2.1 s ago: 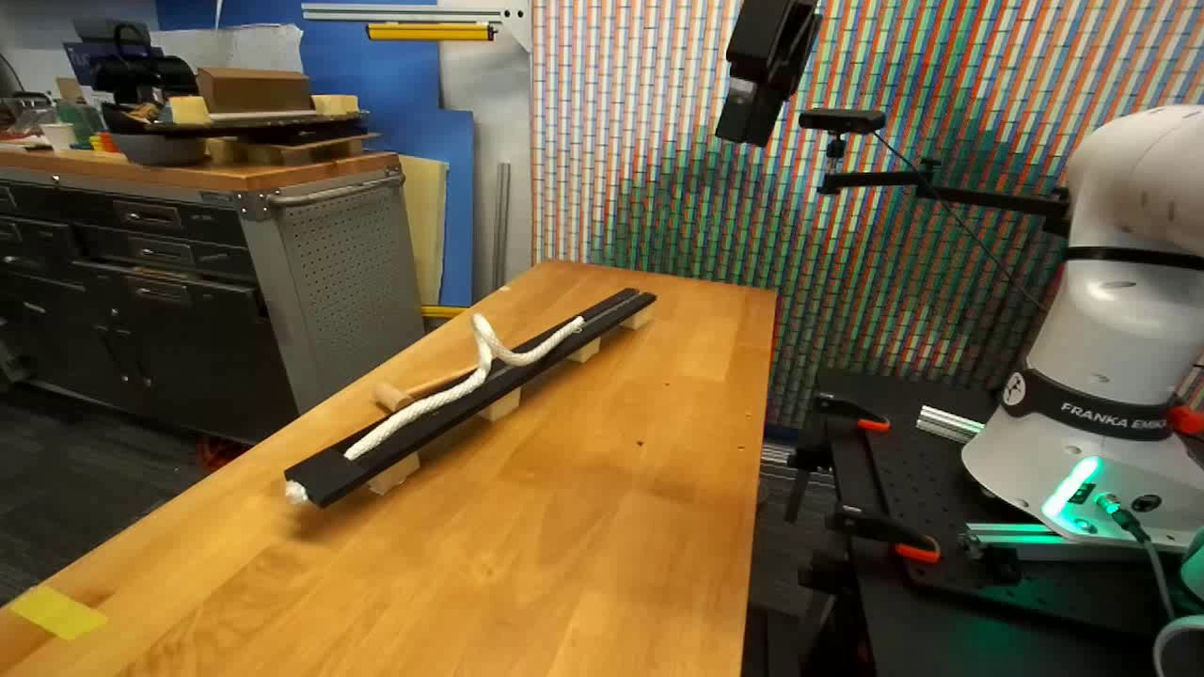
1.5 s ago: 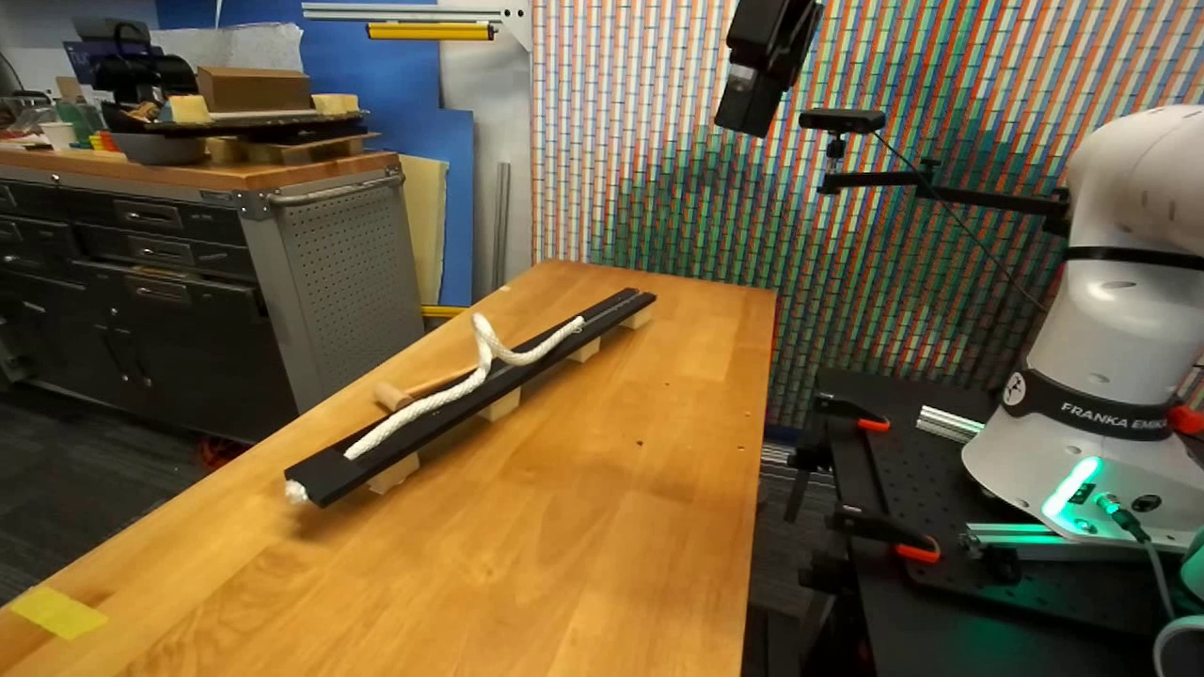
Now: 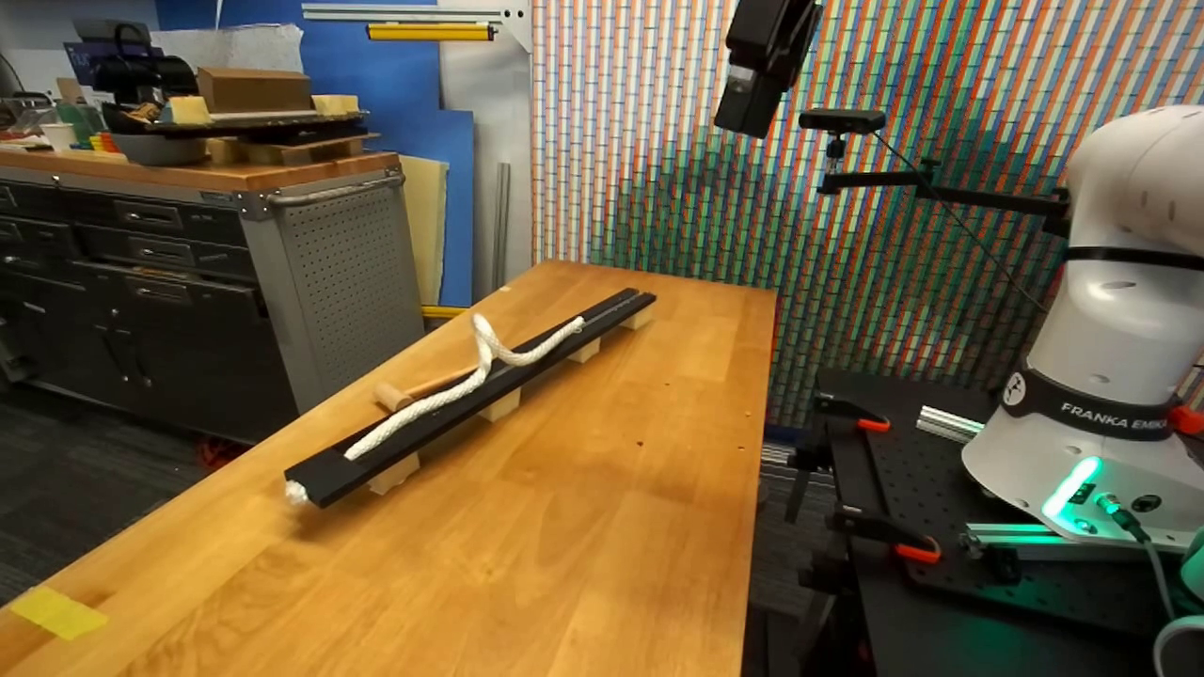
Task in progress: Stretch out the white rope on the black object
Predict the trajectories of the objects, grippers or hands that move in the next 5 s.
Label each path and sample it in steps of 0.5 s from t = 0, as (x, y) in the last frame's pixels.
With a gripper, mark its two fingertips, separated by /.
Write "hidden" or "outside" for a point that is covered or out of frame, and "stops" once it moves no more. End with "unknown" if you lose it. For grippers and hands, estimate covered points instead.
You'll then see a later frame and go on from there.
gripper: (751, 134)/(729, 130) (751, 134)/(729, 130) (751, 134)/(729, 130) (735, 143)/(692, 137) (692, 153)/(622, 157) (636, 159)/(559, 166) (591, 174)/(517, 176) (585, 180)/(518, 180) (588, 184)/(522, 185) (591, 191)/(525, 192) (597, 253)/(536, 252)

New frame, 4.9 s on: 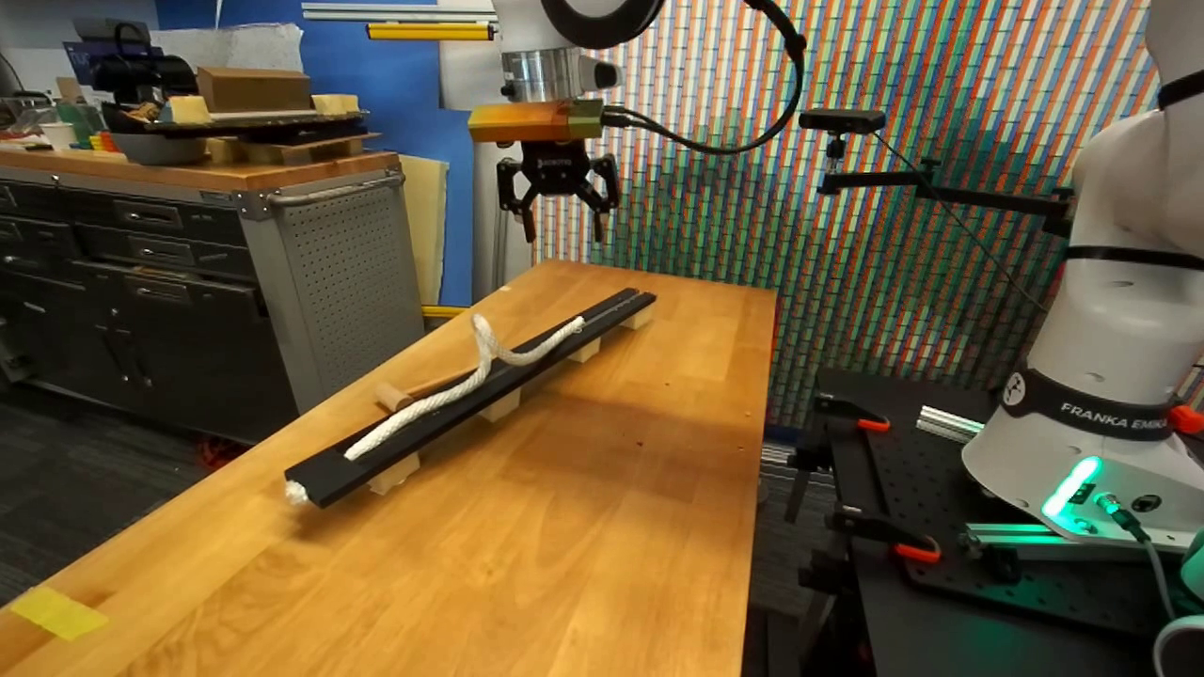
white rope: (478, 370) (478, 370) (478, 370) (478, 370) (478, 370) (478, 370) (479, 370) (485, 366) (491, 363) (498, 363) (506, 365)
gripper: (597, 238)/(534, 239) (599, 283)/(545, 279) (598, 313)/(549, 308) (587, 326)/(542, 319) (577, 331)/(552, 327) (568, 333)/(565, 333) (569, 332)/(566, 331) (582, 316)/(579, 316) (599, 309)/(596, 308) (614, 303)/(611, 302) (627, 298)/(625, 297)

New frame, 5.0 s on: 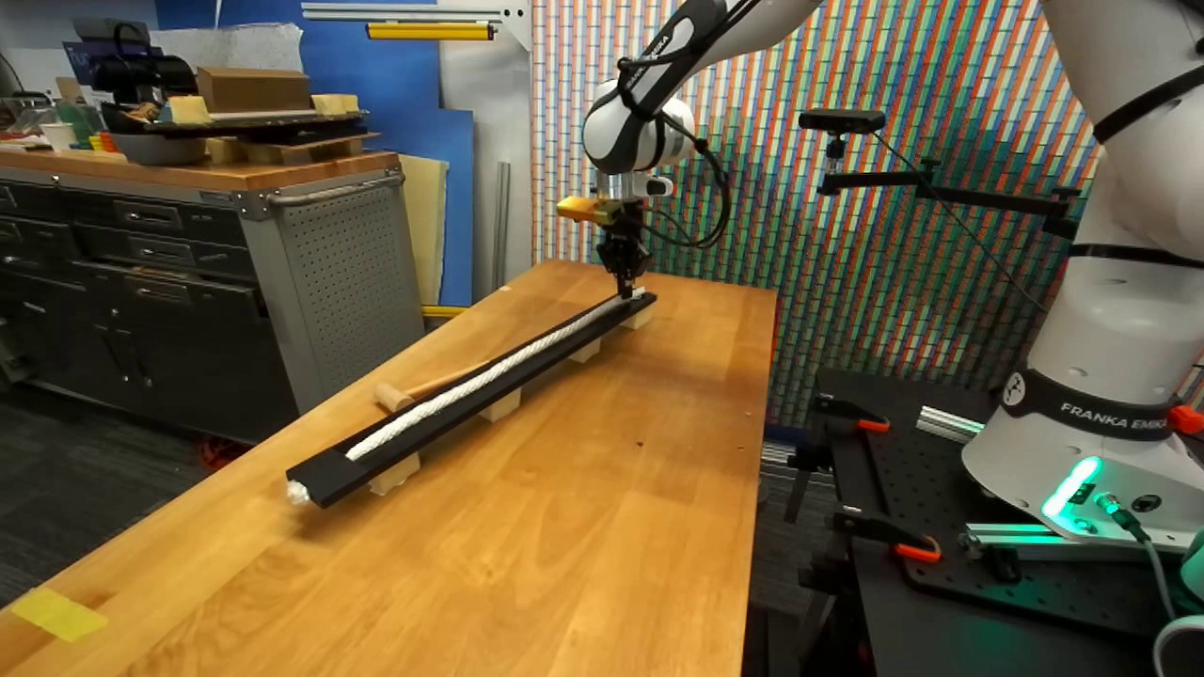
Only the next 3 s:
gripper: (627, 298)/(625, 297) (626, 297)/(623, 297) (623, 297)/(620, 296) (628, 300)/(625, 299) (640, 301)/(620, 296) (650, 291)/(610, 282) (647, 278)/(598, 274)

